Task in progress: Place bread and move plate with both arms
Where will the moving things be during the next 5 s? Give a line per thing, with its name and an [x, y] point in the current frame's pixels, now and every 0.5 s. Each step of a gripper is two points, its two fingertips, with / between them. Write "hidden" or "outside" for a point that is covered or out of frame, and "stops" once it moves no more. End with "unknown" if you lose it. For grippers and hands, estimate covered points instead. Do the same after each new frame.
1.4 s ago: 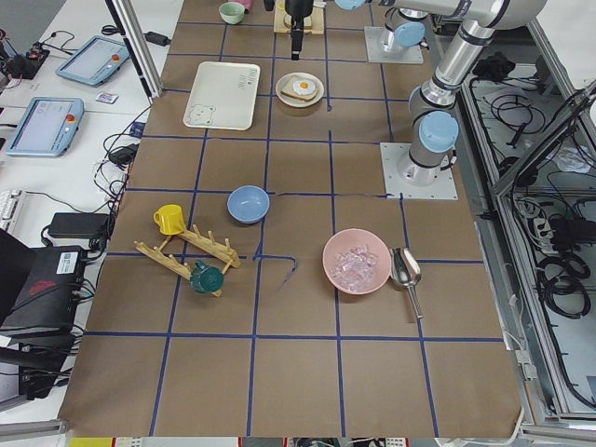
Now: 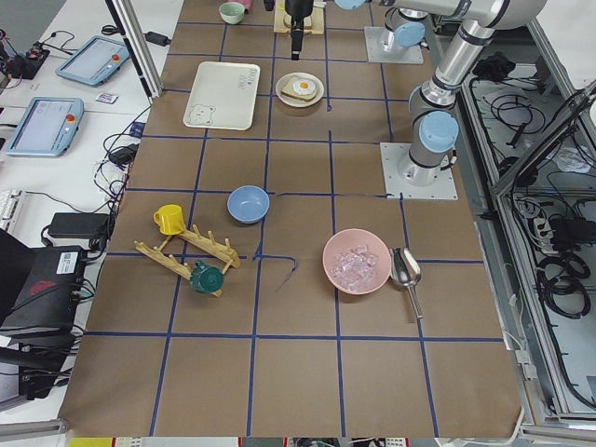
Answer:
robot's right gripper: outside outside outside outside outside outside outside outside outside [288, 4]/outside [290, 20]/[297, 10]

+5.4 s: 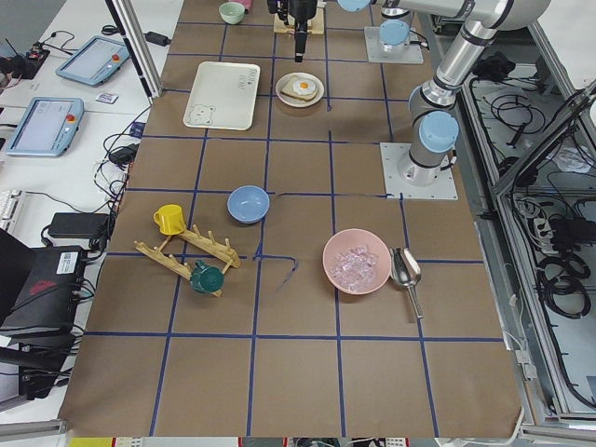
plain bread slice: [297, 20] [297, 20] [297, 20] [297, 20] [297, 20] [298, 17] [299, 13] [300, 20] [302, 38] [304, 59] [307, 73]
robot's right gripper: [288, 25]/[294, 16] [287, 28]/[292, 20] [288, 28]/[292, 21] [288, 29]/[293, 22] [290, 28]/[292, 25] [291, 24]/[292, 23] [291, 10]/[291, 9] [286, 5]/[287, 3] [289, 32]/[290, 31] [293, 59]/[295, 58] [295, 69]/[296, 68]

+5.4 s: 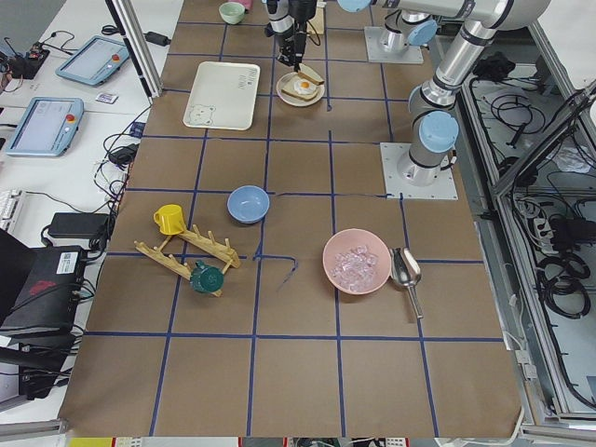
plain bread slice: [310, 75] [304, 79] [303, 80] stops
robot's left gripper: [298, 64]/[298, 45] [298, 64]/[298, 45] [298, 64]/[298, 45] [298, 63]/[297, 45] [296, 71]/[295, 52] [295, 94]/[295, 76] [300, 102]/[296, 85] [308, 111]/[303, 94] [309, 115]/[304, 99] [308, 114]/[305, 104] [305, 109]/[305, 107]
robot's right gripper: [298, 72]/[300, 71] [292, 75]/[293, 74] [283, 75]/[294, 69] [272, 58]/[287, 47] [267, 35]/[276, 23] [274, 16]/[279, 3] [286, 8]/outside outside outside outside outside

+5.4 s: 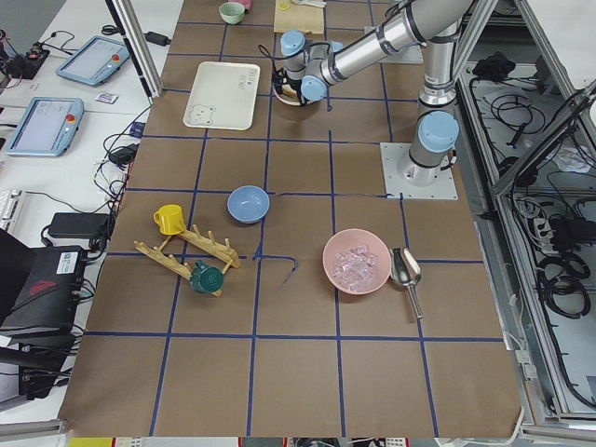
plain bread slice: [298, 82] [284, 73] [260, 68] [243, 70] [234, 80] [226, 89] stops
round cream plate: [296, 88] [282, 79] [259, 74] [242, 75] [234, 83] [226, 92] stops
bread slice with fried egg: [297, 88] [283, 78] [259, 74] [242, 75] [234, 83] [226, 92] stops
robot's left gripper: [303, 106]/[303, 105] [293, 97]/[293, 96] [268, 87]/[268, 86] [242, 88]/[242, 87] [233, 99]/[233, 98] [233, 106]/[233, 105] [240, 104]/[236, 92] [259, 75]/[254, 60] [285, 61]/[281, 40] [283, 64]/[287, 46] [278, 68]/[281, 50]

